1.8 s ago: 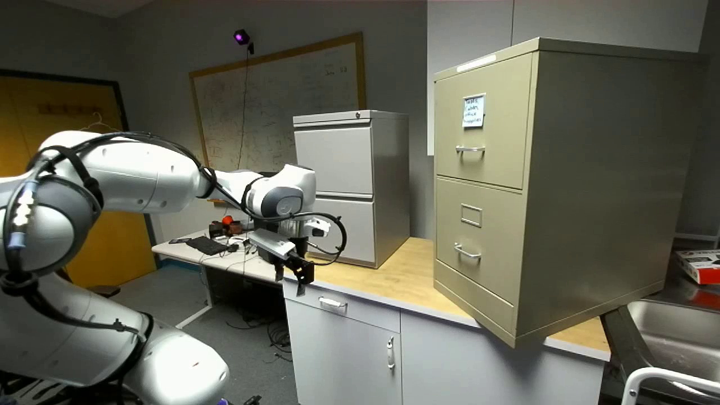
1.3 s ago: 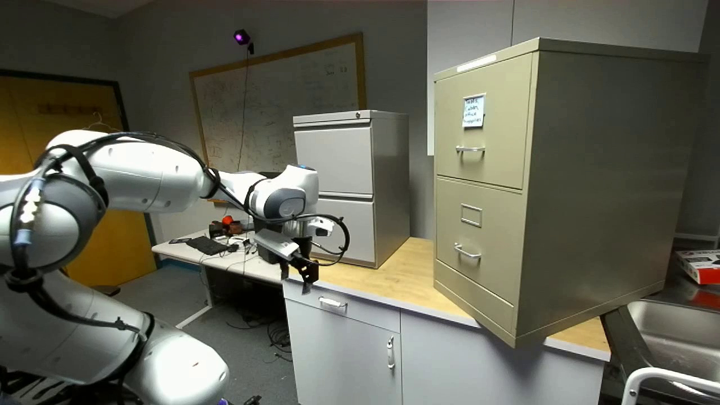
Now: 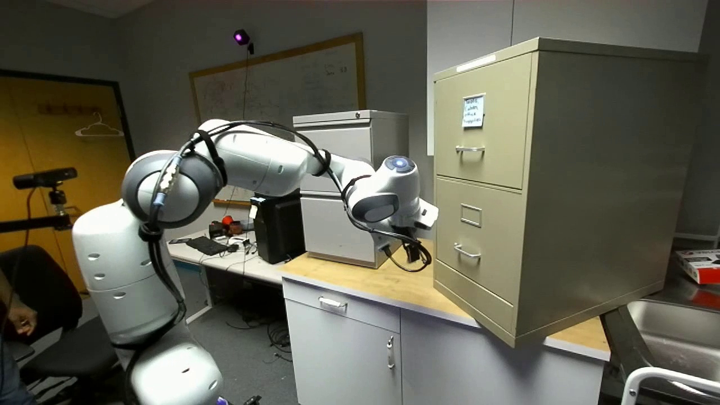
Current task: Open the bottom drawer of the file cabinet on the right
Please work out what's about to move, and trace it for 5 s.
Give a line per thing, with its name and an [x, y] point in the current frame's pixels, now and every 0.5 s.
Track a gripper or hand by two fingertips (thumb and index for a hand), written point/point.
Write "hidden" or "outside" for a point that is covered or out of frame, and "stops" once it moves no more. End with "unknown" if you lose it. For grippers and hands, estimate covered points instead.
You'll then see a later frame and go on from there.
human hand: [34, 321]/[28, 333] [42, 318]/[35, 332] [44, 320]/[37, 332] [45, 321]/[38, 332] [46, 322]/[39, 333] [48, 321]/[43, 332] [26, 326]/[21, 337] [11, 333]/[6, 342] outside outside outside
gripper: [412, 261]/[400, 240] [442, 268]/[436, 243] [463, 273]/[462, 247] [469, 280]/[470, 254] [471, 277]/[470, 257] [470, 264]/[469, 256] stops

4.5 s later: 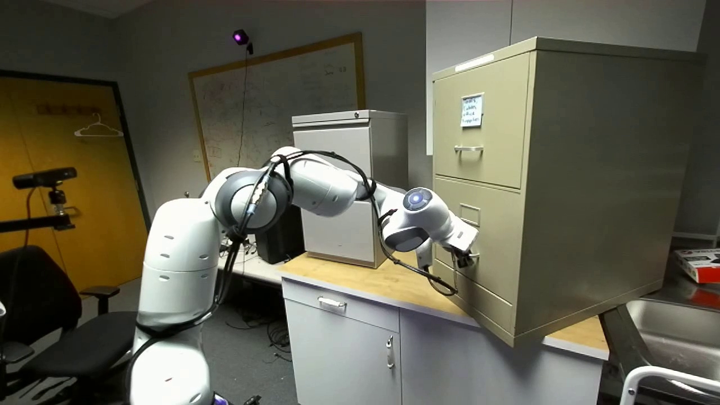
gripper: [470, 262]/[468, 254] [470, 262]/[468, 254] [469, 261]/[467, 252] [438, 275]/[437, 265] [375, 318]/[374, 297] [353, 281]/[342, 257] [388, 242]/[373, 224] [432, 249]/[419, 231] [463, 258]/[455, 236] [477, 277]/[475, 252] [475, 281]/[473, 258]

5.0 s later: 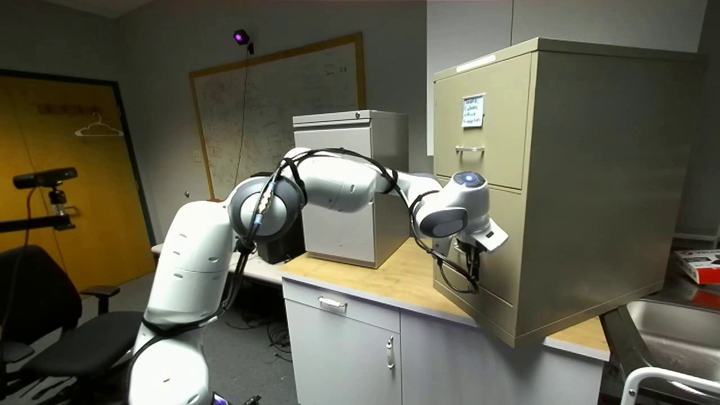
beige metal file drawer: [477, 239] [477, 239] [477, 239] [477, 239] [477, 239] [477, 239] [477, 239] [473, 241] [463, 247] [449, 252] [433, 259]
gripper: [475, 281]/[473, 258] [473, 263]/[470, 256] [475, 263]/[472, 258] [476, 263]/[474, 259] [475, 262]/[474, 259] [475, 262]/[474, 259] [476, 262]/[475, 259] [470, 262]/[469, 259] [449, 267]/[448, 264] [416, 277]/[415, 273] [367, 289]/[367, 285]

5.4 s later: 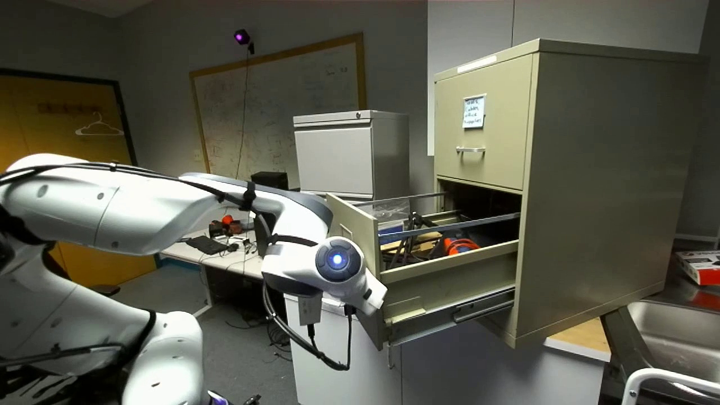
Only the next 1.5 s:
gripper: [349, 295]/[348, 289] [355, 311]/[351, 288] [352, 308]/[344, 286] [336, 263]/[324, 246]

